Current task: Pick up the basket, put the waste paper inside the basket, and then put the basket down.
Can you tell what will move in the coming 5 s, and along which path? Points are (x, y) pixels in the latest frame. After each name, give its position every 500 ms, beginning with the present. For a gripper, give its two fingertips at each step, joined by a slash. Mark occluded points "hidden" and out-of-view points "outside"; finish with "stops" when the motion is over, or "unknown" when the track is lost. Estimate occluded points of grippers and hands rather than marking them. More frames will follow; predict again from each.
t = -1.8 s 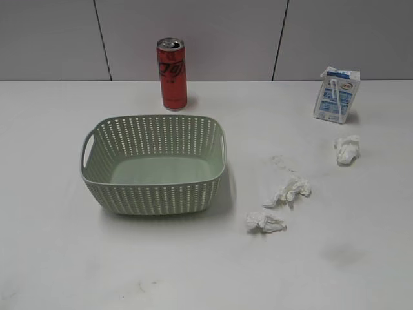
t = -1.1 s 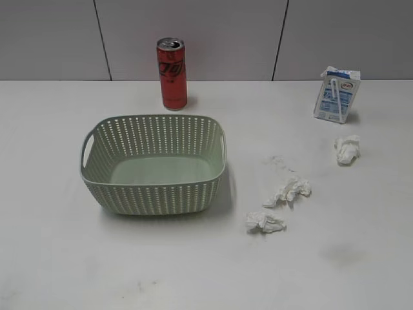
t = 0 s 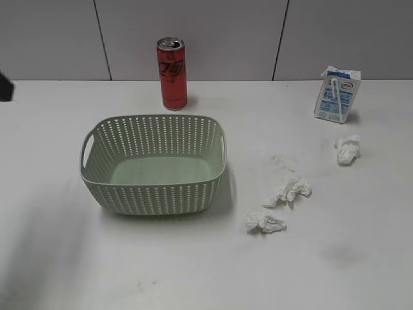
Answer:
green plastic basket: (154, 164) (154, 164) (154, 164) (146, 156) (134, 152) (123, 157) stops
crumpled white paper ball: (347, 149) (347, 149) (347, 149) (347, 149) (347, 149) (347, 149) (346, 149) (344, 150) (331, 133) (254, 112) (177, 141)
robot's left gripper: outside/(14, 94) (72, 135)/(108, 139) (90, 171)/(121, 172) (107, 168)/(108, 168) (71, 155)/(71, 155) (67, 159)/(68, 159) stops
robot's right gripper: outside outside outside outside outside outside (347, 132)/(384, 130) (332, 148)/(364, 145) (342, 149)/(346, 149) (235, 70)/(237, 69) (145, 134)/(165, 119)

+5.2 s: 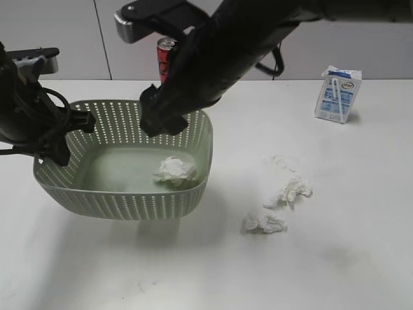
green plastic basket: (124, 159) (125, 159) (125, 159) (125, 159) (123, 159) (119, 158) (110, 160) (81, 168) (81, 168) (84, 167) (109, 163)
crumpled white paper ball: (175, 170) (181, 170) (181, 170) (181, 170) (180, 172) (176, 175) (167, 180) (137, 191) (137, 191) (140, 190) (165, 186)
long crumpled white paper: (289, 191) (289, 191) (289, 191) (289, 170) (261, 139) (193, 152) (131, 165) (105, 175) (105, 175) (108, 174) (133, 168)
crumpled white paper wad: (265, 222) (265, 222) (265, 222) (265, 222) (265, 222) (265, 222) (265, 222) (265, 222) hidden (263, 213) (175, 134)
robot's left gripper: (68, 162)/(68, 162) (69, 162)/(69, 162) (69, 162)/(70, 162) (70, 162)/(70, 162) (70, 162)/(70, 162) (70, 162)/(70, 162) (51, 163)/(51, 163) (24, 167)/(24, 167) (25, 167)/(25, 167) (25, 167)/(25, 167) (47, 162)/(48, 162)
robot's right gripper: (155, 125)/(184, 101) (294, 149)/(330, 144) (280, 186)/(313, 194) (293, 187)/(295, 187) (233, 59)/(234, 59) (134, 120)/(164, 98) (214, 96)/(246, 76) (263, 214)/(287, 190) (257, 227)/(280, 204) (269, 220)/(272, 218) (166, 76)/(169, 74)

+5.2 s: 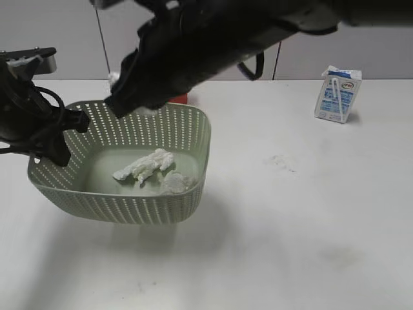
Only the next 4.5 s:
green plastic basket: (121, 161) (133, 156) (144, 151) (156, 147) stops
crumpled white paper ball: (177, 184) (186, 177) (195, 170) (204, 163) (194, 167) stops
long crumpled white paper: (145, 166) (152, 160) (160, 155) (167, 149) (161, 152) stops
robot's left gripper: (67, 162)/(68, 162) (71, 160)/(71, 160) (84, 173)/(84, 173) (110, 154)/(110, 154) (96, 149)/(118, 146) (53, 96)/(96, 92) outside outside outside outside
robot's right gripper: (124, 93)/(130, 88) (157, 95)/(191, 80) (372, 72)/(408, 71) outside outside outside outside outside stops

